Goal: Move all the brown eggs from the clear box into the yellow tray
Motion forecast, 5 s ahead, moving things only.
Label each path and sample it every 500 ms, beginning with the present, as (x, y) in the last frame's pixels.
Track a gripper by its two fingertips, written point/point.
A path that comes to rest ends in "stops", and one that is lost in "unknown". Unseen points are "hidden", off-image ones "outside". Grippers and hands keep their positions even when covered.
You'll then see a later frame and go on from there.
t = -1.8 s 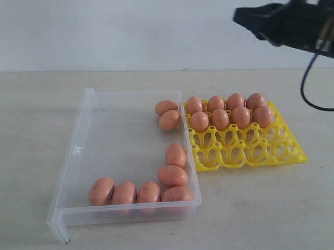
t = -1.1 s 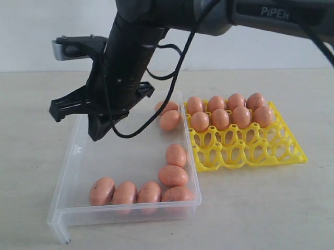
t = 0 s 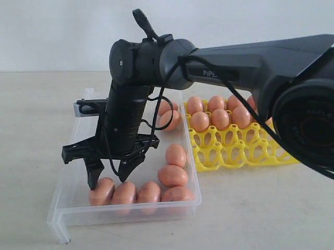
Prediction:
brown egg: (102, 192) (101, 193) (100, 193) (101, 192) (101, 194) (90, 193) (99, 160) (108, 126) hidden (248, 54) (215, 117)
robot's right gripper: (91, 186)/(121, 179) (80, 182)/(110, 177) (82, 186)/(112, 180) (77, 172)/(105, 164) (84, 195)/(115, 190) (75, 192)/(100, 189) (101, 157)/(121, 149) (100, 127)/(118, 118) (96, 107)/(116, 98) (211, 57)/(232, 58) (200, 124)/(211, 117)

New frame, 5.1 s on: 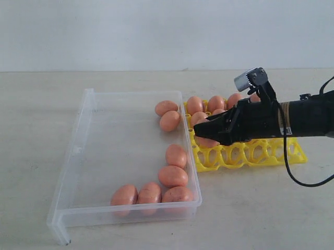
robot's right gripper: (197, 129)/(207, 122) (189, 130)/(200, 119) (191, 131)/(204, 118) (180, 109)/(193, 99) (179, 51)/(179, 51) (130, 84)/(130, 84) (191, 63)/(191, 63) (158, 136)/(160, 119) (167, 128)/(167, 105) (167, 127)/(165, 105) (159, 129)/(159, 107)

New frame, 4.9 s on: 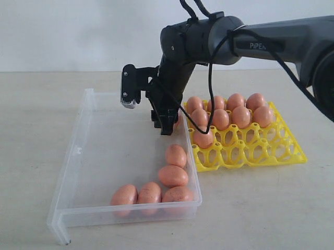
brown egg: (171, 120) (171, 124) (165, 132) (131, 130) hidden (253, 49) (233, 91) (224, 121) (226, 130) (226, 135) (226, 135)
robot's right gripper: (160, 127)/(159, 105) (163, 139)/(166, 118) (166, 145)/(170, 128) (122, 138)/(134, 126) (137, 64)/(160, 62) (249, 31)/(269, 33) (226, 105)/(237, 100) (217, 131)/(229, 124) (218, 128)/(231, 121) (217, 125)/(233, 118) (155, 79)/(155, 79)

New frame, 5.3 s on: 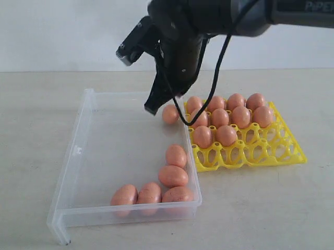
brown egg: (173, 176) (173, 176) (173, 176) (174, 177) (213, 130) (262, 73) (269, 89) (251, 127) (247, 126) (248, 126) (250, 128)
brown egg: (176, 156) hidden hidden hidden hidden (166, 146) (170, 147) (168, 144) (165, 142) (169, 143) (172, 145)
robot's right gripper: (180, 81)/(180, 81) (149, 161)/(166, 140) (154, 171)/(172, 150) (165, 188)/(180, 165) (170, 191)/(180, 173) (143, 95)/(163, 86) (248, 89)/(257, 88) (246, 117)/(258, 116) (227, 124)/(239, 114) (237, 125)/(251, 116) (238, 126)/(252, 118)

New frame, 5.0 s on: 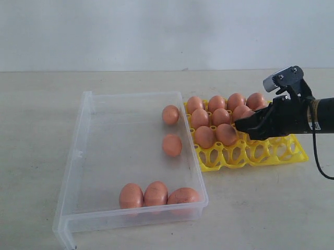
brown egg: (172, 145) (177, 147) (177, 146) (177, 146) (177, 147) (176, 147) (173, 146) (172, 148) (170, 149) (160, 143) (141, 100)
robot's right gripper: (237, 125)/(252, 117) (232, 120)/(249, 114) (160, 43)/(160, 43) (181, 70)/(181, 70) (146, 130)/(155, 121) (151, 145)/(174, 131) (153, 150)/(176, 136) (153, 152)/(175, 138) (157, 160)/(177, 143) (151, 154)/(168, 138) (118, 124)/(141, 115)

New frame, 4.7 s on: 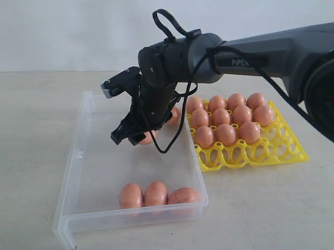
brown egg: (147, 135) (137, 76) (261, 85) (274, 115) (274, 123) (270, 121) (270, 126) (271, 130) (271, 130) (271, 130) (269, 128)
robot's right gripper: (136, 144)/(155, 130) (124, 82)/(149, 77) (255, 83)/(266, 85) (267, 123)/(284, 122) (267, 120)/(284, 118) (264, 122)/(280, 121) (262, 116)/(281, 116) (267, 104)/(282, 108) (308, 98)/(308, 98) (279, 126)/(279, 126) (274, 126)/(274, 126)

